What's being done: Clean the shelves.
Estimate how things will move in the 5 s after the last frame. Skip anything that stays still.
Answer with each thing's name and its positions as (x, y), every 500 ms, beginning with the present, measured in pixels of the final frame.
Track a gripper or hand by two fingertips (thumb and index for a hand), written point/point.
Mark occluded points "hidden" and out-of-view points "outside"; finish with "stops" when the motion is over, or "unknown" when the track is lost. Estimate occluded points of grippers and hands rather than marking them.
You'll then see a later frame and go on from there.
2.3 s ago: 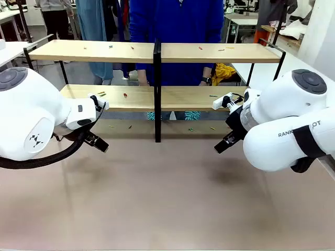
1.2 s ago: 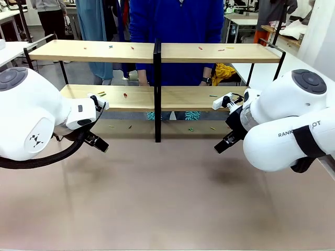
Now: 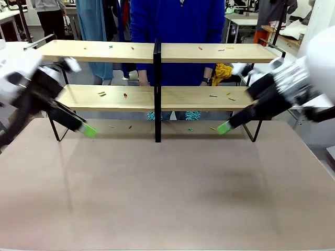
turquoise microfiber duster: (151, 107) (151, 107) (154, 106) (173, 73) hidden hidden hidden hidden (131, 1) (129, 4) (129, 8)
hand on the left: (149, 96)/(147, 101) (149, 96)/(147, 101) (151, 92)/(148, 97) (160, 56)/(158, 62) outside outside (139, 0)/(132, 0) (140, 0)/(132, 0) (146, 0)/(138, 0) (150, 1)/(143, 3) (150, 2)/(144, 6)
robot's left gripper: (98, 131)/(91, 121) (45, 47)/(22, 30) (38, 33)/(10, 14) (45, 27)/(13, 12) (61, 34)/(29, 21) (71, 47)/(37, 31) (68, 49)/(32, 33) (68, 45)/(32, 30) (80, 41)/(46, 26) (80, 42)/(48, 26) (81, 42)/(48, 27)
robot's right gripper: (240, 123)/(227, 127) (275, 58)/(252, 62) (279, 49)/(252, 55) (280, 42)/(253, 46) (277, 42)/(248, 44) (258, 51)/(228, 55) (257, 44)/(223, 51) stops

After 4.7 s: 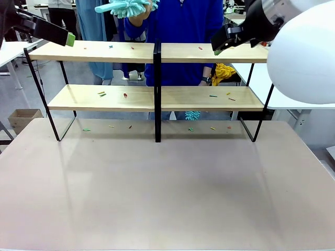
robot's left gripper: (81, 42)/(48, 27) (81, 42)/(48, 27) (81, 42)/(48, 27) (81, 42)/(48, 26) (80, 42)/(48, 27) (80, 42)/(48, 27) (80, 42)/(48, 26) (89, 52)/(69, 36) (67, 21)/(70, 27) (64, 17)/(72, 30) outside/(94, 10)
robot's right gripper: (257, 45)/(223, 50) (257, 43)/(223, 48) (261, 37)/(225, 44) (267, 48)/(229, 56) (268, 43)/(231, 50) (268, 36)/(230, 42) (267, 39)/(229, 45) stops

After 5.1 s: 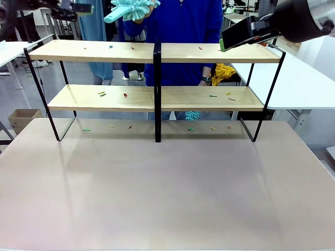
turquoise microfiber duster: (193, 109) (193, 109) (193, 109) (195, 109) (197, 109) (200, 109) (202, 111) (198, 115) (195, 116) hidden (194, 83)
hand on the left: (153, 2)/(147, 6) (154, 3)/(148, 5) (154, 2)/(148, 5) (155, 1)/(149, 5) (157, 1)/(150, 4) (159, 0)/(151, 3) (151, 72)/(146, 76) (147, 115)/(143, 119) (147, 116)/(143, 119) (154, 102)/(150, 107) (173, 84)/(167, 86)
hand on the right: (196, 96)/(198, 102) (196, 96)/(198, 102) (196, 96)/(198, 102) (198, 97)/(200, 102) (201, 97)/(203, 103) (204, 98)/(206, 104) (207, 105)/(209, 110) (205, 115)/(208, 119) (204, 115)/(208, 120) (200, 104)/(202, 109) (204, 90)/(206, 97)
robot's left gripper: outside/(101, 9) outside/(120, 21) (131, 4)/(129, 32) (135, 9)/(133, 25) (135, 11)/(134, 17) (135, 12)/(134, 16) outside/(123, 2) outside outside outside outside

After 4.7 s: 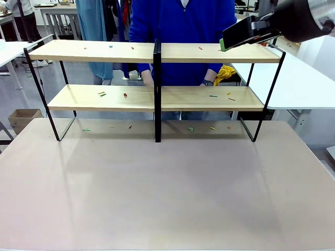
turquoise microfiber duster: hidden hidden hidden (65, 133) (86, 117) (99, 119) (65, 128) (66, 129) (91, 121) (98, 118) (106, 115)
turquoise microfiber duster: hidden (194, 83) (188, 59) (182, 35) (211, 32) (236, 38) (247, 41) (264, 43) (260, 35) (256, 23) (245, 22)
small red scrap: (200, 48) (200, 48) (200, 48) (200, 48) hidden hidden hidden hidden hidden hidden (245, 142)
hand on the left: (157, 94)/(153, 99) (183, 78)/(177, 78) (184, 47)/(177, 50) (185, 16)/(178, 21) (209, 11)/(204, 20) (230, 15)/(226, 24) (238, 17)/(234, 25) (243, 17)/(238, 25) (240, 16)/(236, 23) (238, 13)/(235, 21) (229, 18)/(228, 26)
hand on the right: (196, 96)/(198, 102) (209, 86)/(211, 93) (210, 87)/(212, 94) (210, 89)/(212, 95) (213, 92)/(215, 98) (215, 93)/(217, 99) stops
robot's left gripper: outside outside outside outside (56, 128)/(56, 130) (82, 127)/(80, 129) (13, 137)/(13, 139) (21, 142)/(21, 144) (71, 129)/(70, 131) (92, 133)/(90, 135) (86, 128)/(84, 130)

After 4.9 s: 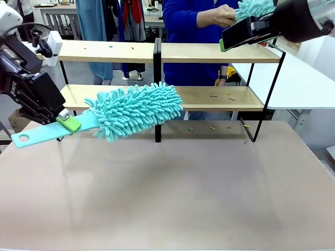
turquoise microfiber duster: (100, 117) (126, 105) (152, 93) (168, 106) (183, 111) (191, 101) (202, 102) (212, 103) (224, 101) (238, 102) (243, 106)
turquoise microfiber duster: (253, 13) (210, 60) (166, 108) hidden hidden hidden hidden hidden hidden (102, 77) (70, 82)
small blue scrap: (213, 96) (213, 96) (213, 96) hidden hidden (213, 96) hidden hidden hidden hidden (258, 150)
small yellow scrap: (228, 94) (228, 94) (228, 94) (228, 94) (228, 94) (228, 94) hidden hidden hidden hidden (289, 155)
hand on the left: (237, 11)/(235, 19) (201, 46)/(198, 53) (165, 81)/(162, 86) (155, 96)/(152, 101) (149, 112)/(145, 118) (149, 112)/(146, 118) (148, 95)/(145, 100) (147, 78)/(143, 83) (137, 58)/(132, 61) (119, 44)/(112, 45) (104, 43)/(97, 46)
hand on the right: (217, 93)/(219, 99) (218, 94)/(220, 101) (218, 96)/(220, 102) (215, 103)/(217, 109) (210, 113)/(212, 118) (211, 113)/(213, 118) (212, 107)/(214, 112) (213, 100)/(215, 106) outside outside outside
robot's left gripper: (86, 128)/(84, 130) (96, 120)/(94, 122) (147, 114)/(144, 115) (155, 124)/(152, 126) (179, 130)/(176, 131) (198, 119)/(195, 120) (205, 113)/(202, 114) (218, 116)/(214, 117) (235, 119)/(231, 121) (256, 116)/(252, 118) (241, 111)/(238, 114)

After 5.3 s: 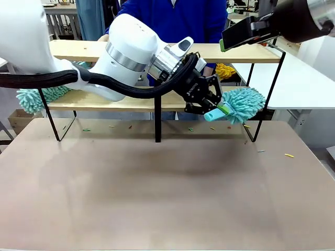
turquoise microfiber duster: (237, 106) (209, 110) (179, 102) (148, 88) (114, 74) (65, 64) (52, 59) (6, 5) hidden hidden hidden
turquoise microfiber duster: (54, 87) (86, 76) hidden hidden hidden (146, 100) (143, 97) (130, 111) (101, 112) (103, 110) (105, 108)
small green scrap: (86, 130) (86, 130) (86, 130) (86, 130) (86, 130) (86, 130) (86, 130) (86, 130) hidden hidden (60, 134)
hand on the left: (105, 44)/(97, 48) (115, 46)/(109, 50) (124, 64)/(120, 68) (133, 92)/(130, 96) (140, 109)/(137, 114) (139, 84)/(136, 90) (142, 72)/(137, 76) (138, 84)/(133, 86) (121, 85)/(115, 86) stops
hand on the right: (199, 95)/(201, 101) (199, 96)/(201, 102) (199, 101)/(201, 107) (201, 108)/(203, 114) (202, 112)/(204, 117) (201, 101)/(203, 107) (200, 96)/(202, 103) (206, 99)/(208, 106) (205, 102)/(207, 108) (205, 103)/(206, 110) (205, 105)/(206, 111)
robot's left gripper: (235, 113)/(232, 116) (196, 117)/(193, 120) (193, 122)/(191, 125) (184, 115)/(182, 117) (94, 94)/(92, 96) (26, 88)/(25, 91) (43, 93)/(42, 96) outside outside outside outside

